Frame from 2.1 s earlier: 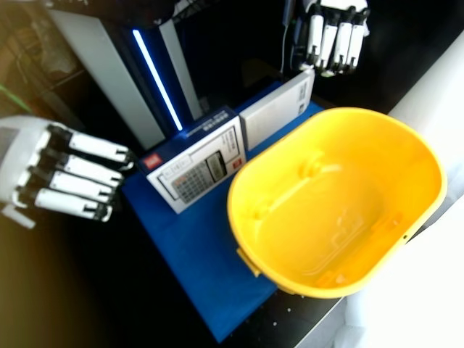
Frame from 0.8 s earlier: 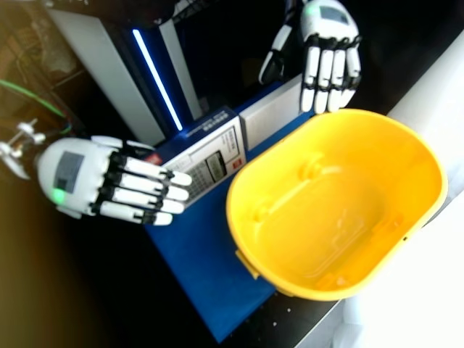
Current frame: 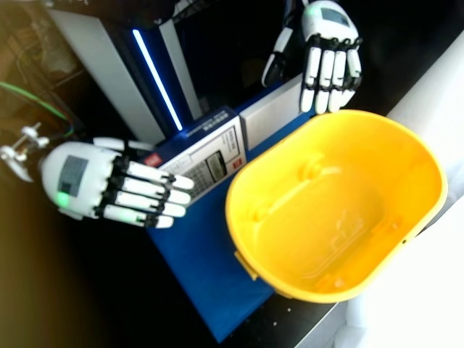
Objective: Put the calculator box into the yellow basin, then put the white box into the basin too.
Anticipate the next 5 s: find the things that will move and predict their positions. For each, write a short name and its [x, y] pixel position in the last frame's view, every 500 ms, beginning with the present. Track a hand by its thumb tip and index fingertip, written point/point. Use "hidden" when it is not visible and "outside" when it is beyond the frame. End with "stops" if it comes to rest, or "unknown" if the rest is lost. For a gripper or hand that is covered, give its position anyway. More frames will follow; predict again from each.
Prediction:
calculator box: [194, 159] [194, 159] [194, 159] [194, 159] [194, 159] [191, 158] [188, 158] [183, 151] [177, 141] [185, 133] [188, 133]
white box: [278, 109] [278, 109] [278, 109] [278, 109] [278, 109] [276, 109] [275, 109] [278, 89] [285, 57] [307, 15] [321, 20]
left robot hand: [155, 150]/[193, 185] [156, 149]/[194, 187] [158, 148]/[195, 188] [159, 146]/[196, 190] [159, 148]/[196, 192] [155, 152]/[189, 188] [152, 157]/[182, 183] [144, 154]/[173, 174] [135, 146]/[163, 163] [133, 136]/[162, 151] [136, 136]/[166, 152]
right robot hand: [265, 86]/[306, 111] [263, 76]/[304, 100] [260, 67]/[303, 90] [257, 58]/[301, 79] [261, 75]/[303, 104] [272, 80]/[300, 104] [283, 84]/[296, 104] [290, 62]/[299, 81] [294, 23]/[306, 43] outside outside

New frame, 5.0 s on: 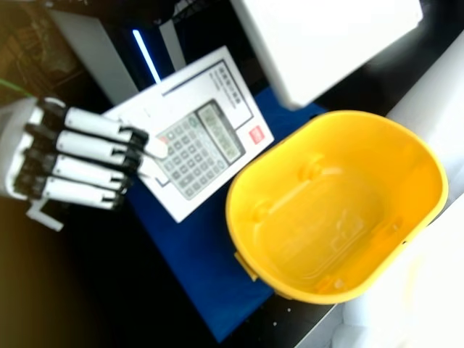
calculator box: [188, 133] [192, 132] [191, 130] [197, 128] [243, 136] [289, 143] [360, 135] [355, 153] [345, 159] [325, 194] [325, 194]
white box: [321, 20] [364, 122] [355, 166] [326, 193] hidden hidden hidden hidden [323, 210] [322, 216] [322, 216]
left robot hand: [136, 136]/[166, 152] [140, 136]/[170, 151] [138, 133]/[167, 148] [135, 130]/[168, 148] [170, 144]/[212, 168] [205, 159]/[256, 187] [300, 149]/[348, 172] [304, 159]/[377, 198] [310, 159]/[423, 200] [287, 141]/[436, 195] [227, 120]/[327, 184]
right robot hand: outside [376, 68]/[412, 89] [370, 115]/[422, 134] [335, 106]/[463, 99] [353, 87]/[458, 105] [372, 67]/[453, 111] [370, 66]/[456, 99] [365, 70]/[451, 93] [365, 68]/[455, 81] [371, 62]/[458, 71] [366, 51]/[453, 51]

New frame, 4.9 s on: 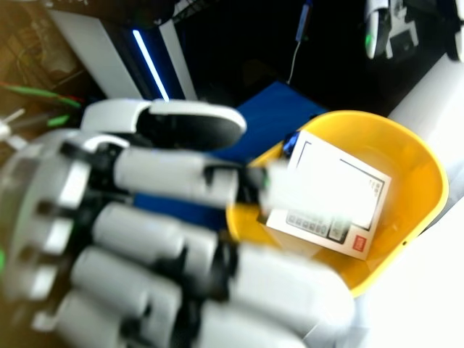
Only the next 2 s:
left robot hand: [244, 126]/[357, 204] [161, 95]/[206, 104] [133, 78]/[157, 64] [119, 65]/[132, 38] [107, 55]/[113, 17]
right robot hand: [372, 58]/[459, 61] [341, 25]/[430, 10] outside outside outside

